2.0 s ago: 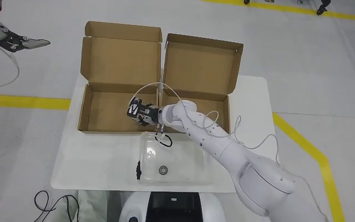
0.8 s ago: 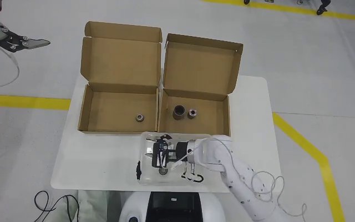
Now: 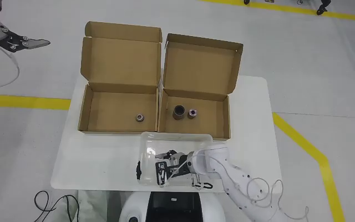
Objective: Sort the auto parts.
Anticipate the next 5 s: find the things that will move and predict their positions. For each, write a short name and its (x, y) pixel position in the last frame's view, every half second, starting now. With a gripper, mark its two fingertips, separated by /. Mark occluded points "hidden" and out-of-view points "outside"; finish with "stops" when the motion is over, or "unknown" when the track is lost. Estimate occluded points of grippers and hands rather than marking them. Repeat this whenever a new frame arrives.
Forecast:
robot's right gripper: (160, 174)/(158, 159) (163, 178)/(160, 161) (164, 179)/(160, 162) (160, 169)/(159, 152) (159, 169)/(158, 151) (160, 165)/(159, 147) (159, 170)/(157, 153) (162, 174)/(158, 156) (159, 167)/(159, 163) (154, 161)/(154, 158) (149, 148)/(149, 145)

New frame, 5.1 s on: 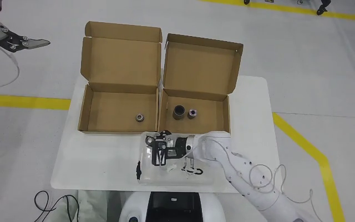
dark metal bearing: (150, 141) (145, 125) (138, 110) (134, 103) (138, 107) (142, 110) (142, 110) hidden hidden hidden hidden
robot's right gripper: (148, 146)/(148, 143) (142, 133)/(142, 130) (133, 118)/(134, 113) (129, 109)/(130, 104) (134, 115)/(135, 110) (140, 117)/(141, 113) (139, 112)/(140, 109) (139, 107)/(140, 105) (138, 109)/(139, 107) (135, 119)/(141, 103) (126, 120)/(133, 96)

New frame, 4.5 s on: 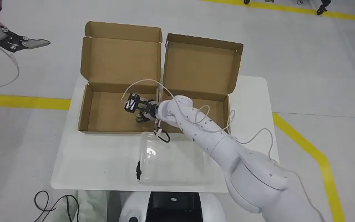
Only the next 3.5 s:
robot's right gripper: (135, 119)/(141, 103) (126, 120)/(133, 96) (126, 129)/(136, 95) (148, 134)/(162, 98) (174, 133)/(195, 99) (202, 136)/(231, 109) (225, 147)/(260, 126) (234, 156)/(275, 136)

